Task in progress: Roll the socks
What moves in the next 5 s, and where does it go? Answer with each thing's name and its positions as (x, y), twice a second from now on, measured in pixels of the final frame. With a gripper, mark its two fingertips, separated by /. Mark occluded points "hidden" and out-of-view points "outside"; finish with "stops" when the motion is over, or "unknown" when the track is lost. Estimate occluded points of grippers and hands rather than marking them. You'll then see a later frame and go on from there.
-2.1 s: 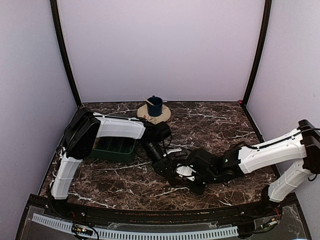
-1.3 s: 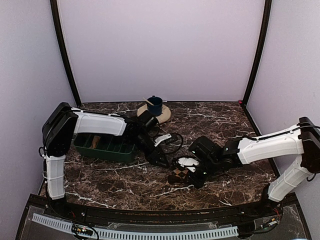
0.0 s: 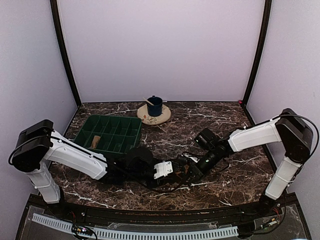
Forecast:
brown argyle sock: (180, 171) (180, 171) (180, 171) (180, 171) (180, 171) (181, 171) (183, 173) (185, 176) (185, 179) stops
robot's left gripper: (170, 168)/(172, 179) (173, 174)/(173, 186) (173, 178)/(172, 190) (175, 177)/(174, 188) (175, 178)/(175, 184) (175, 180)/(175, 182) (177, 182)/(177, 184) (177, 186)/(177, 188) (177, 188)/(177, 189) stops
robot's right gripper: (185, 183)/(185, 183) (184, 184)/(184, 184) (184, 184)/(184, 184) (184, 184)/(184, 184) (184, 184)/(184, 184) (184, 184)/(184, 184) (186, 183)/(189, 183) (189, 177)/(193, 177) (193, 172)/(198, 171) (195, 176)/(200, 173) (190, 188)/(196, 182)

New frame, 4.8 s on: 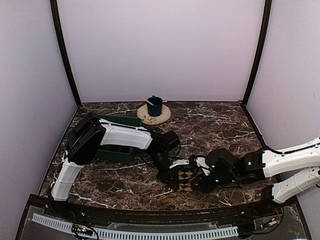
robot's left gripper: (178, 189)/(178, 190) (178, 189)/(177, 190) (177, 189)/(177, 190) (177, 188)/(177, 189) (177, 186)/(176, 189) (173, 183)/(174, 185) (169, 178)/(170, 180) (165, 171)/(166, 175) (170, 165)/(172, 174) (174, 174)/(174, 185) (178, 179)/(176, 190)
robot's right gripper: (191, 184)/(198, 179) (184, 192)/(190, 184) (184, 193)/(189, 185) (186, 190)/(188, 187) (186, 191)/(187, 190) (186, 191)/(186, 190) (186, 191)/(186, 190) (187, 188)/(188, 188) (186, 187)/(186, 187) stops

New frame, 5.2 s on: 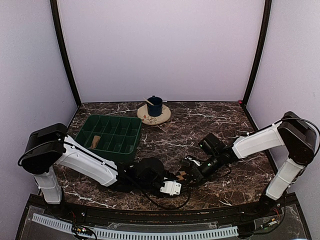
brown argyle sock: (182, 175) (182, 175) (183, 176) (186, 180) (187, 184) (187, 187) (187, 190) stops
robot's left gripper: (178, 178)/(176, 188) (178, 179)/(176, 187) (178, 184)/(177, 186) (180, 188)/(179, 190) (178, 193)/(177, 195) (177, 196)/(177, 197) (176, 199)/(175, 200) stops
robot's right gripper: (185, 187)/(185, 187) (185, 186)/(185, 186) (185, 186)/(186, 186) (188, 179)/(192, 179) (198, 170)/(203, 170) (200, 173)/(206, 171) (201, 186)/(207, 182) (195, 200)/(201, 193) (185, 206)/(191, 195) (184, 204)/(188, 193) (184, 202)/(187, 194)

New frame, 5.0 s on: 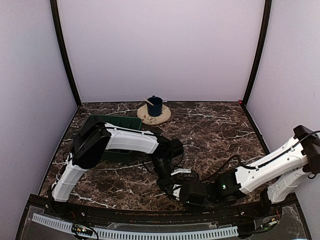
brown argyle sock: (186, 190) (185, 189) (181, 189) (171, 185) (167, 180) (168, 180) stops
robot's left gripper: (175, 198)/(174, 199) (174, 196)/(174, 198) (166, 190)/(166, 192) (154, 175)/(156, 178) (151, 159)/(154, 163) (155, 154)/(158, 158) (157, 161)/(160, 168) (162, 173)/(164, 181) (162, 182)/(162, 191) (164, 181)/(164, 190) (165, 184)/(164, 192)
robot's right gripper: (184, 202)/(187, 193) (184, 199)/(185, 198) (182, 197)/(182, 197) (173, 191)/(173, 190) (171, 188)/(171, 187) (171, 188)/(172, 187) (172, 190)/(172, 190) stops

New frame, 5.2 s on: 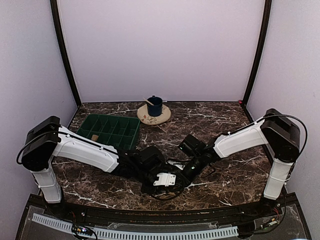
robot's left gripper: (165, 187)/(165, 190) (168, 187)/(168, 189) (167, 185)/(167, 187) (168, 186)/(168, 188) (169, 187)/(169, 188) (169, 187)/(169, 188) (169, 187)/(169, 188) (169, 188)/(169, 189) (167, 184)/(168, 186) (164, 171)/(164, 174) (159, 163)/(160, 167)
robot's right gripper: (171, 191)/(172, 191) (175, 188)/(179, 187) (183, 183)/(188, 182) (190, 173)/(195, 171) (186, 181)/(192, 176) (177, 192)/(182, 183) (175, 194)/(179, 183) (176, 189)/(177, 186) (175, 188)/(176, 187) (174, 186)/(174, 185) (177, 182)/(177, 181)

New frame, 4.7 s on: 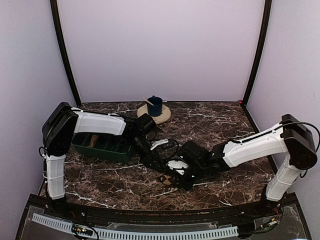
brown argyle sock: (169, 179) (172, 176) (174, 175) (174, 175) (174, 175) (174, 175) (176, 175) (179, 177) (183, 180) stops
robot's left gripper: (162, 169)/(162, 171) (161, 161)/(162, 166) (164, 168)/(165, 175) (169, 175)/(168, 183) (171, 178)/(170, 187) (173, 176)/(171, 185) (173, 180)/(173, 181) (175, 181)/(175, 183) (178, 186)/(178, 188) stops
robot's right gripper: (175, 184)/(175, 184) (176, 182)/(177, 182) (177, 183)/(177, 183) (176, 183)/(177, 183) (176, 183)/(177, 183) (177, 183)/(177, 183) (177, 183)/(178, 183) (178, 183)/(181, 183) (184, 179)/(188, 179) (191, 173)/(195, 172) (195, 171)/(201, 169)

